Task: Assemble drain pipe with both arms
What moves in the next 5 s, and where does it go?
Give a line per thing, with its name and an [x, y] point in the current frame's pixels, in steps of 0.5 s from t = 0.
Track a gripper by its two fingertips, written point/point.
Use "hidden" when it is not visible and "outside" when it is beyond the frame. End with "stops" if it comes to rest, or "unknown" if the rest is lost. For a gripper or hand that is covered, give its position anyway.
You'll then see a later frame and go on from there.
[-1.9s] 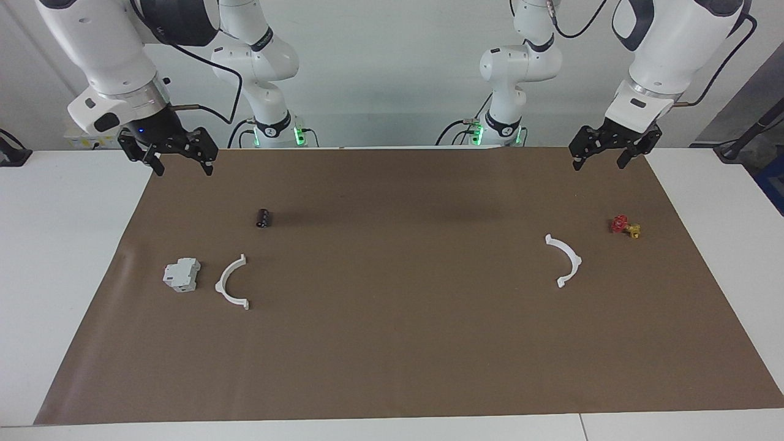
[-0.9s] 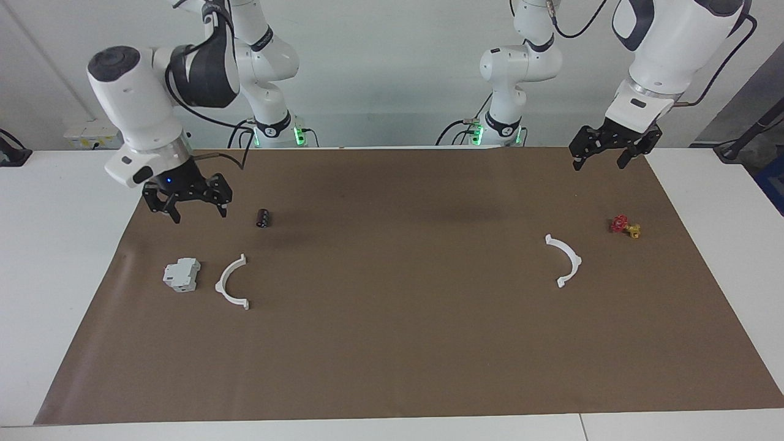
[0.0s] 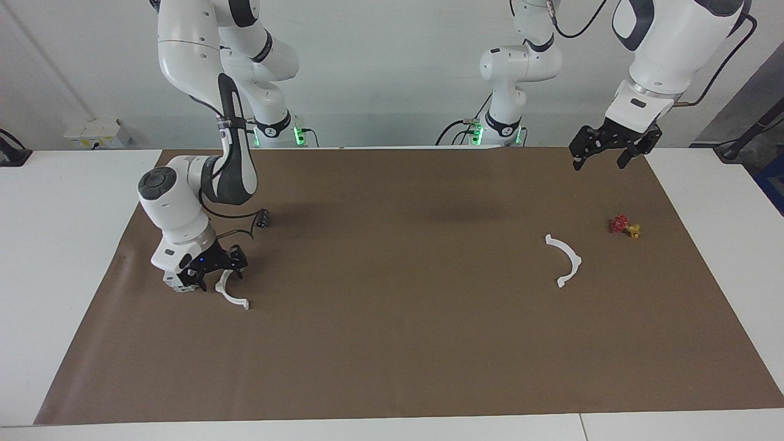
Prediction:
white half-ring pipe clamp: [229, 283] [233, 278] [266, 279] [337, 268] [376, 262] stops
robot's left gripper: [581, 166]/[622, 164] [581, 166]/[622, 164] [581, 166]/[622, 164] [581, 166]/[622, 164] [581, 166]/[622, 164] [581, 166]/[622, 164] [581, 166]/[622, 164] [581, 166]/[622, 164] [581, 166]/[622, 164] [580, 173]/[621, 170] [573, 216]/[607, 209]
robot's right gripper: [205, 288]/[239, 277] [217, 287]/[225, 284] [251, 284]/[258, 283] [329, 265]/[336, 265] [364, 259]/[371, 260] [368, 259]/[376, 259] [369, 258]/[376, 258] [360, 256]/[384, 257] [294, 243]/[331, 247] [216, 224]/[255, 227] [169, 194]/[211, 197]

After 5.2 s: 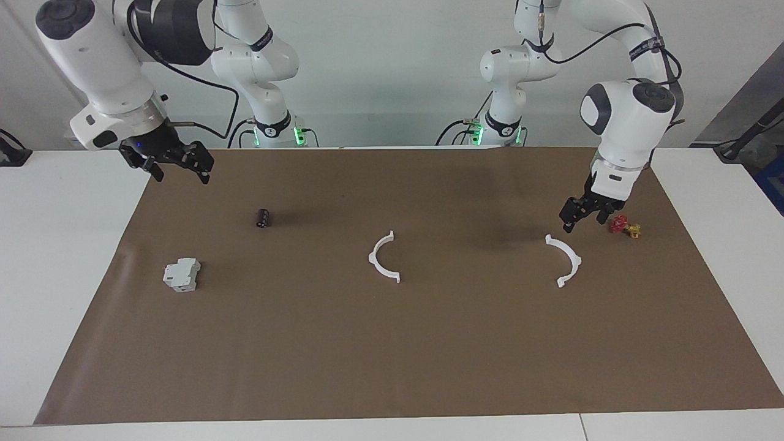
white half-ring pipe clamp: [567, 258] [567, 258] [567, 258] [567, 258] [565, 260] [539, 262] [477, 261] [432, 259] [421, 256] [417, 254] [414, 254]
robot's left gripper: [572, 230]/[602, 222] [563, 249]/[589, 238] [563, 261]/[585, 249] [563, 261]/[584, 250] [568, 259]/[573, 256] [558, 261]/[560, 260] [472, 252]/[474, 252] [423, 252]/[425, 251] [424, 248]/[426, 248] [419, 247]/[421, 246] [416, 247]/[418, 246]
robot's right gripper: [162, 179]/[205, 181] [156, 156]/[201, 158] [155, 163]/[201, 165] [154, 164]/[199, 166] [153, 164]/[199, 166] [152, 164]/[197, 166] [150, 164]/[195, 166] stops

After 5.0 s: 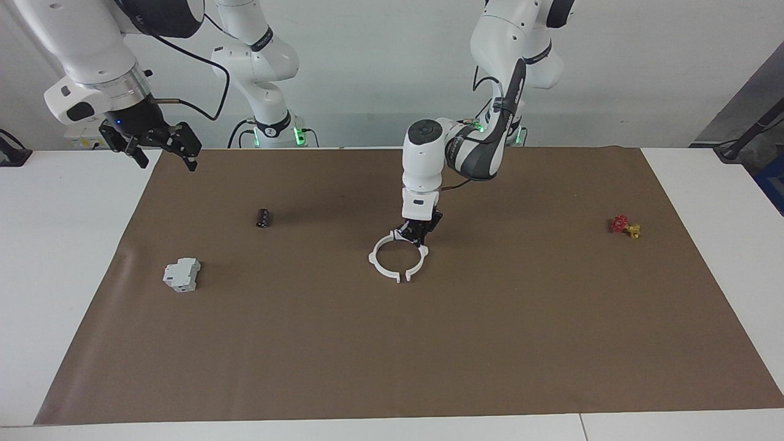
robot's left gripper: [417, 247]/[419, 246] [414, 249]/[416, 248] [413, 248]/[415, 247] [412, 249]/[414, 248] [410, 249]/[414, 247] [400, 252]/[425, 239] [426, 251]/[454, 236] [509, 239]/[542, 226] [571, 218]/[607, 213] [587, 204]/[624, 203] [596, 198]/[634, 197]

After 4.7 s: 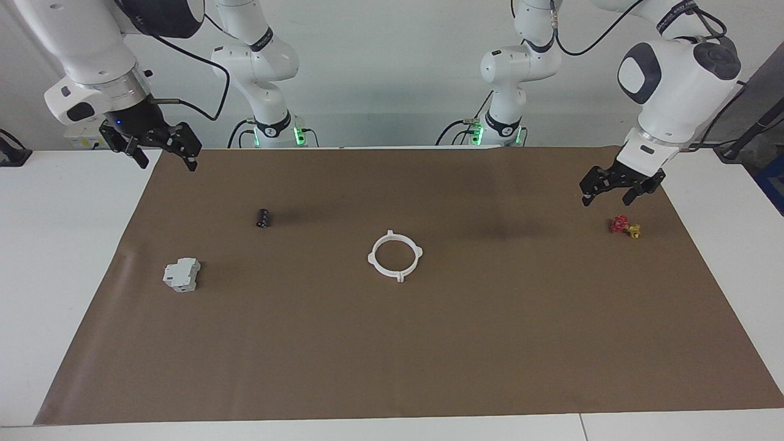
robot's left gripper: [590, 202]/[628, 201] [585, 199]/[623, 197] [575, 199]/[613, 197] [575, 199]/[614, 197] [578, 200]/[617, 198] [579, 200]/[619, 198] [581, 200]/[621, 198] [579, 200]/[619, 199] [589, 183]/[631, 182] [588, 181]/[631, 180] [585, 172]/[628, 172]

